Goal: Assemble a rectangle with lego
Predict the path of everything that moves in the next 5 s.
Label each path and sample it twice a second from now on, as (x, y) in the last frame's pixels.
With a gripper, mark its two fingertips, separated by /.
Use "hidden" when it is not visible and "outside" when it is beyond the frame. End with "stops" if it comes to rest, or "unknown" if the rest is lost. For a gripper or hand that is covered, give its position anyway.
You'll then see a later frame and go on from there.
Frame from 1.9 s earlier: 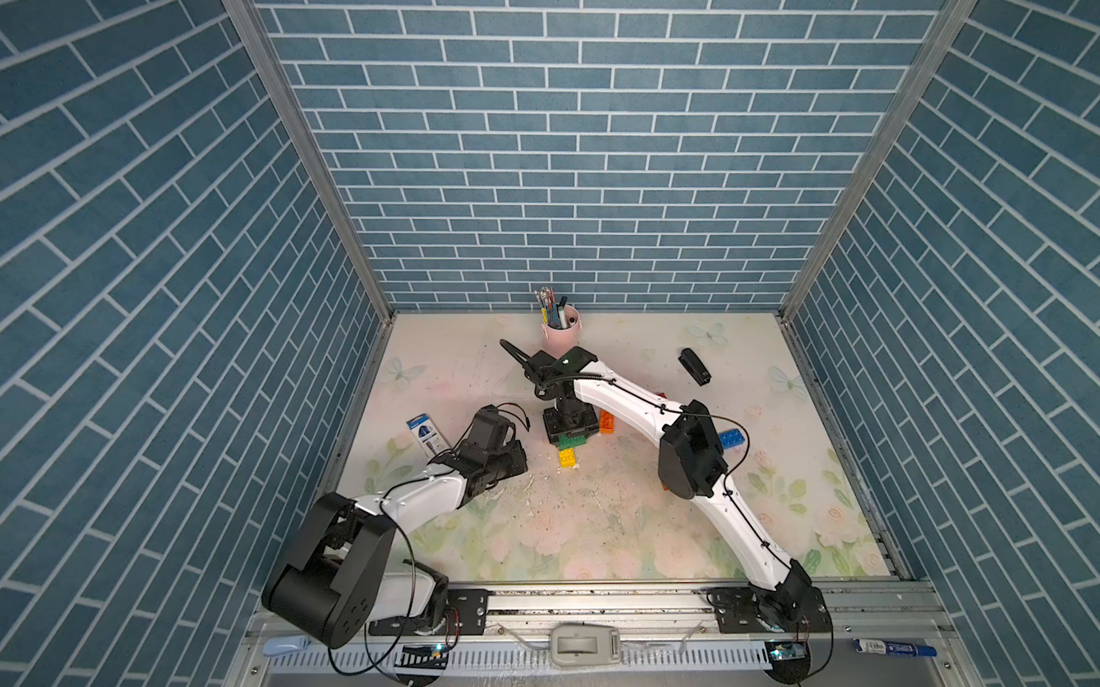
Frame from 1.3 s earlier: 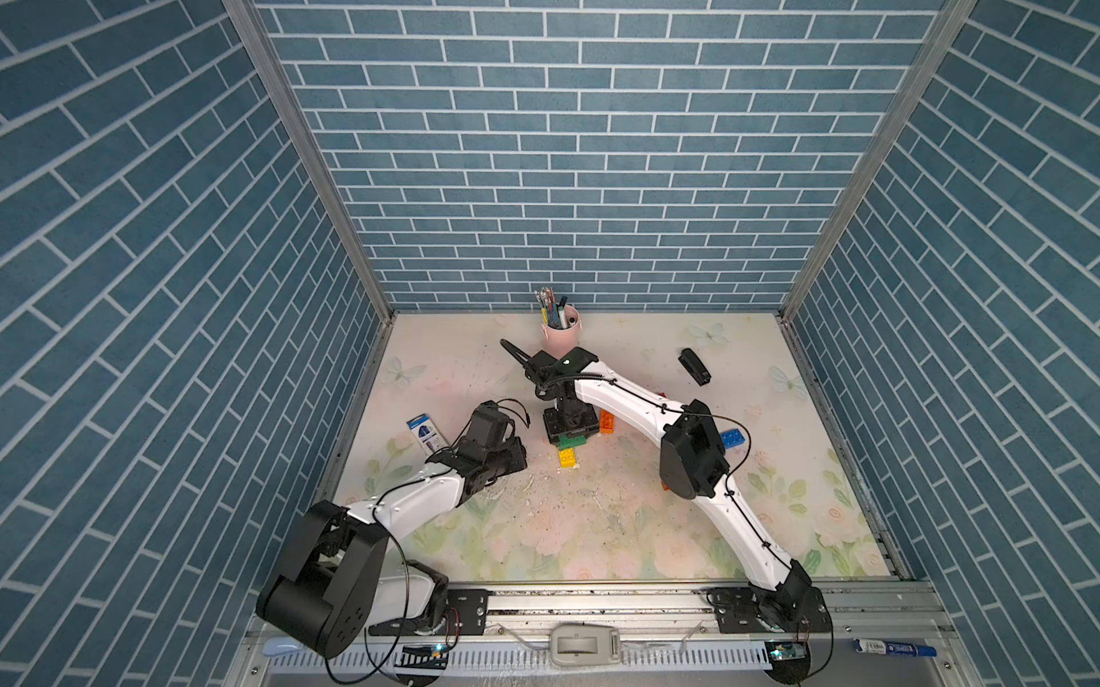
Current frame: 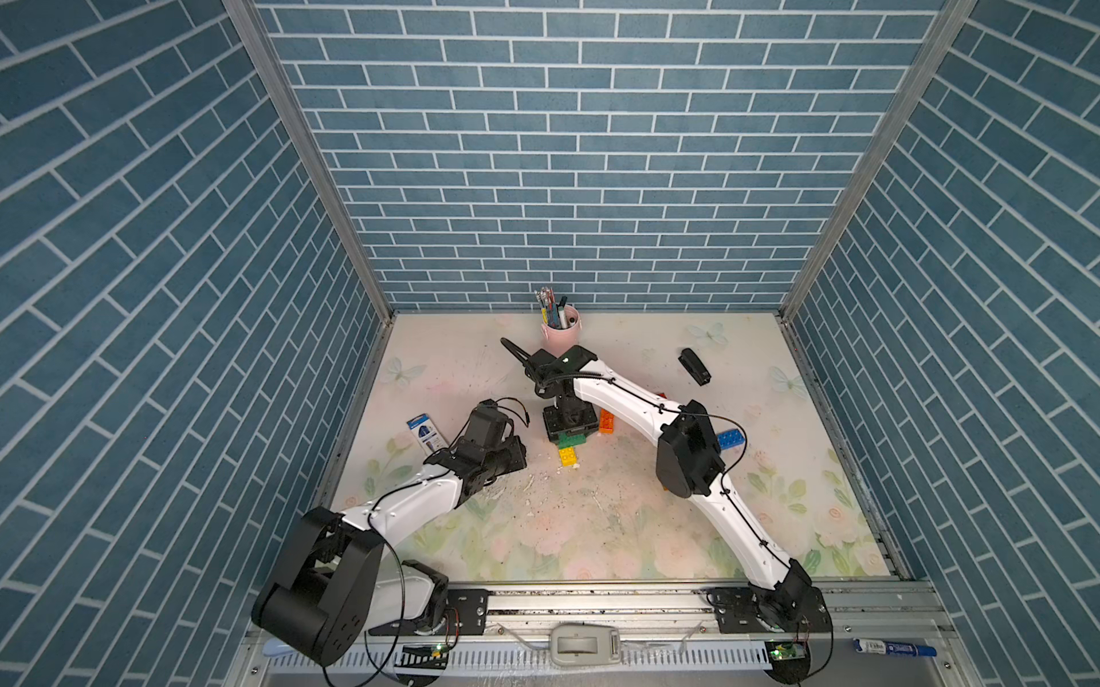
green, yellow and orange lego assembly: (567, 443) (568, 442) (570, 439) (573, 441) (579, 449) (583, 456) (587, 464) (588, 465) hidden hidden hidden
long red lego brick: hidden hidden (677, 481) (677, 481) (677, 481) (677, 481) (677, 481) (677, 481) (677, 481) (679, 507) (677, 505)
robot's left gripper: (515, 453)/(526, 450) (515, 453)/(525, 450) (515, 453)/(525, 450) (514, 452)/(524, 449) (511, 452)/(522, 449) (510, 452)/(521, 449) (500, 436)/(519, 434) (574, 450)/(601, 465) (580, 457)/(607, 471) stops
robot's right gripper: (558, 442)/(584, 436) (558, 440)/(583, 434) (558, 440)/(588, 433) (560, 440)/(587, 433) (571, 459)/(596, 450) (574, 472)/(602, 457) (582, 452)/(613, 437) (655, 470)/(679, 469) (652, 470)/(675, 470) (654, 496)/(682, 496) (671, 508)/(687, 506)

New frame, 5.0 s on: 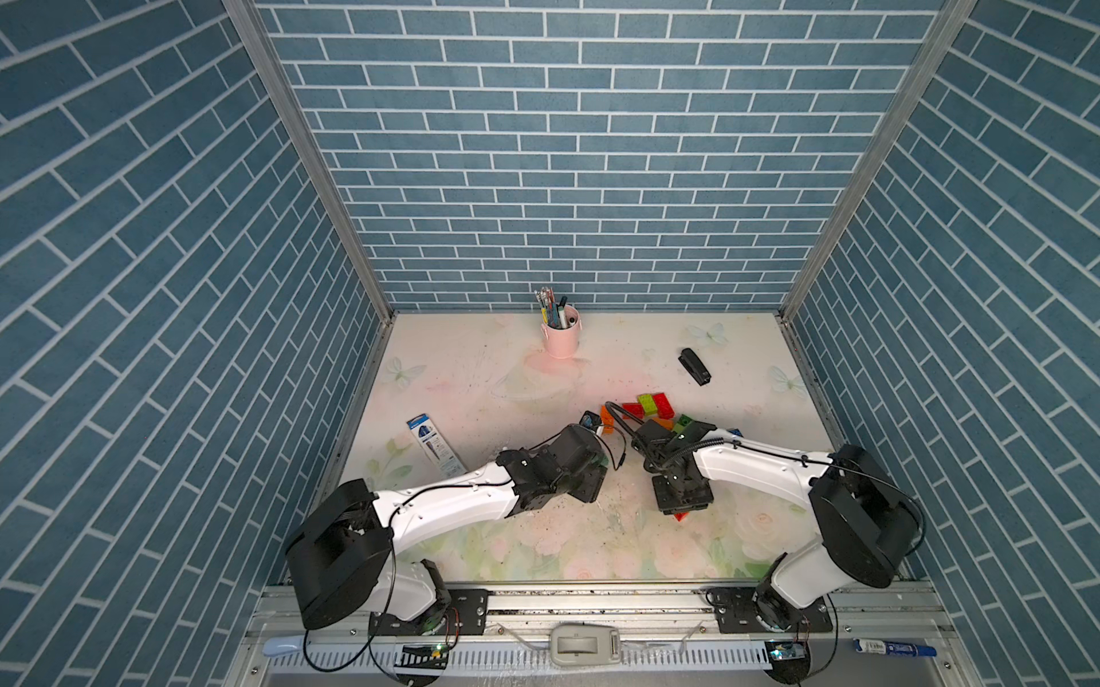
long red lego brick: (677, 505) (682, 481) (680, 482) (679, 483) (679, 483) (679, 483) hidden hidden (676, 483) (692, 463) (713, 439)
robot's left gripper: (577, 462)/(603, 475) (527, 450)/(555, 457) (516, 453)/(543, 458) (520, 453)/(548, 460) (643, 475)/(669, 511) (663, 473)/(683, 505) (669, 474)/(688, 502) (670, 473)/(688, 499) (663, 477)/(679, 502) (672, 460)/(690, 485) (670, 460)/(688, 485)
robot's right gripper: (671, 508)/(687, 506) (684, 483)/(692, 479) (663, 493)/(677, 483) (654, 481)/(670, 477) (713, 461)/(730, 469) (719, 465)/(735, 474) (718, 461)/(733, 470) (717, 464)/(732, 474) (703, 467)/(715, 479) (684, 456)/(693, 470) (674, 459)/(683, 472)

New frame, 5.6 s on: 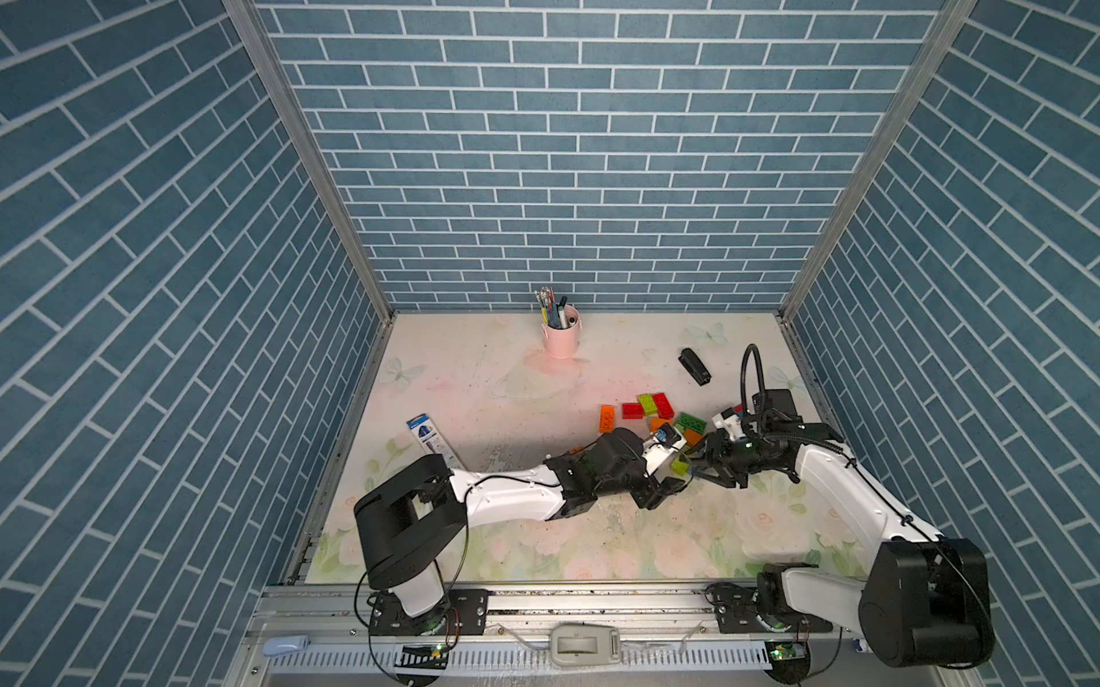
dark blue lego brick: hidden (734, 443) (736, 443) (734, 443) (734, 442) (705, 457) (669, 476) (650, 495) (648, 493) (650, 491) (602, 438)
robot's left gripper: (662, 455)/(681, 482) (589, 414)/(619, 436) (578, 418)/(607, 438) (578, 419)/(606, 438) (576, 422)/(604, 442) (569, 422)/(598, 440) (487, 420)/(518, 420) (489, 434)/(520, 434) (495, 435)/(524, 434) (495, 434)/(525, 433) (481, 450)/(511, 445)
robot's right gripper: (683, 457)/(694, 470) (740, 442)/(768, 453) (725, 438)/(759, 446) (720, 442)/(751, 448) (720, 443)/(750, 448) (720, 439)/(747, 444) (659, 452)/(687, 450) (634, 498)/(665, 495) (633, 492)/(665, 488) (634, 488)/(662, 484) (586, 435)/(613, 428)

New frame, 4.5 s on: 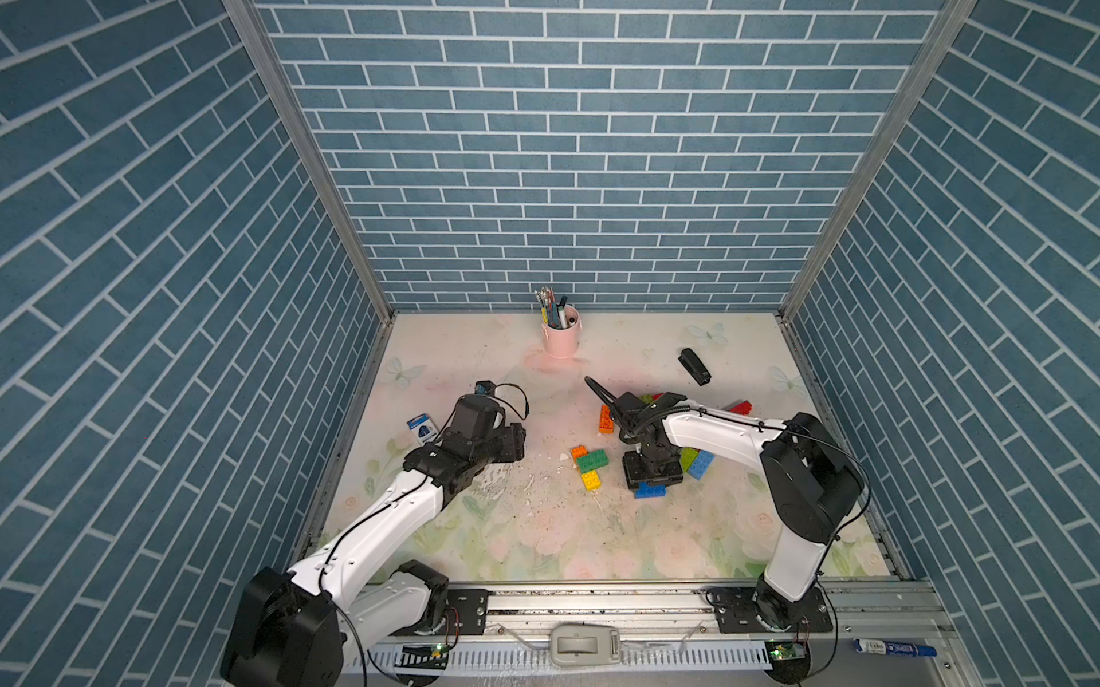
dark blue lego brick: (650, 491) (602, 438) (587, 435) (589, 442) (586, 447) stops
robot's left gripper: (495, 434)/(525, 433) (481, 450)/(511, 445) stops
robot's right gripper: (634, 488)/(662, 485) (586, 435)/(613, 428) (572, 437)/(597, 427) (572, 444)/(596, 433) (571, 452)/(595, 441) stops

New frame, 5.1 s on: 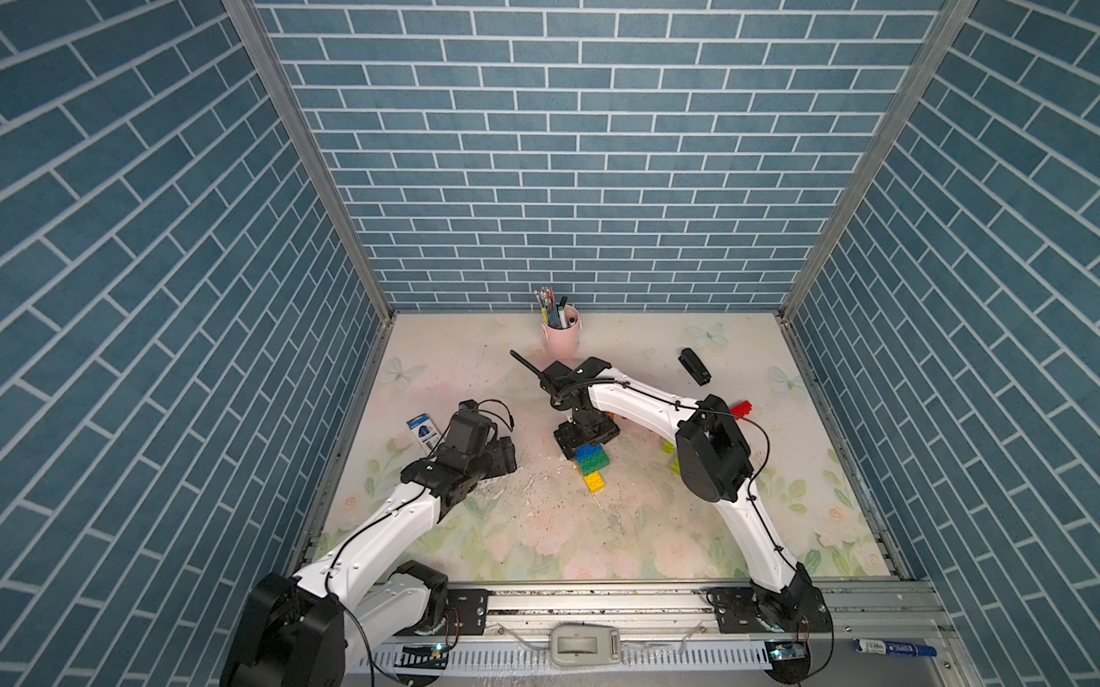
robot's left gripper: (480, 456)/(514, 449) (508, 450)/(549, 450) (536, 442)/(575, 447) (546, 447)/(578, 452) (546, 449)/(579, 454) (536, 429)/(576, 437) (525, 424)/(564, 431) (530, 411)/(564, 422) (598, 407)/(625, 421) (610, 415)/(626, 419) (607, 413)/(617, 416)
robot's right gripper: (571, 458)/(601, 442) (596, 420)/(629, 415) (593, 441)/(623, 435) (589, 449)/(618, 443) (590, 446)/(619, 442) (600, 405)/(626, 406) (600, 417)/(617, 418) (598, 406)/(608, 409) (611, 397)/(618, 404) stops

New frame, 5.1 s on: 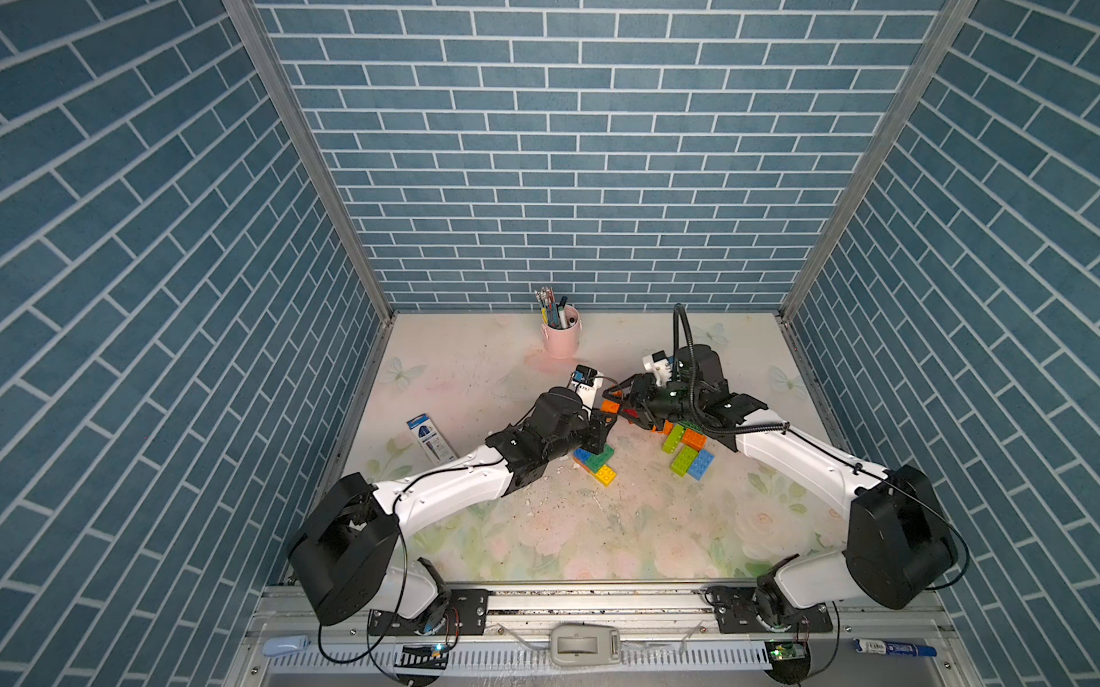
long orange lego brick: (612, 405) (624, 417) (625, 423) (634, 436) (657, 462) (651, 475) (664, 494) (670, 501) (672, 503) (664, 495) (658, 489)
robot's left gripper: (606, 413)/(616, 417) (608, 423)/(615, 434) (613, 431)/(619, 442) (604, 422)/(617, 445) (572, 421)/(592, 444) (564, 417)/(587, 437) (564, 418)/(587, 437) (562, 418)/(586, 436) (539, 415)/(566, 427) stops
robot's right gripper: (606, 392)/(615, 407) (626, 403)/(636, 422) (620, 416)/(627, 427) (622, 416)/(628, 427) (653, 453)/(664, 458) (645, 462)/(658, 463) (664, 494)/(684, 495) (677, 494)/(704, 499) (665, 501)/(695, 519) (645, 480)/(676, 497) (641, 474)/(680, 488)

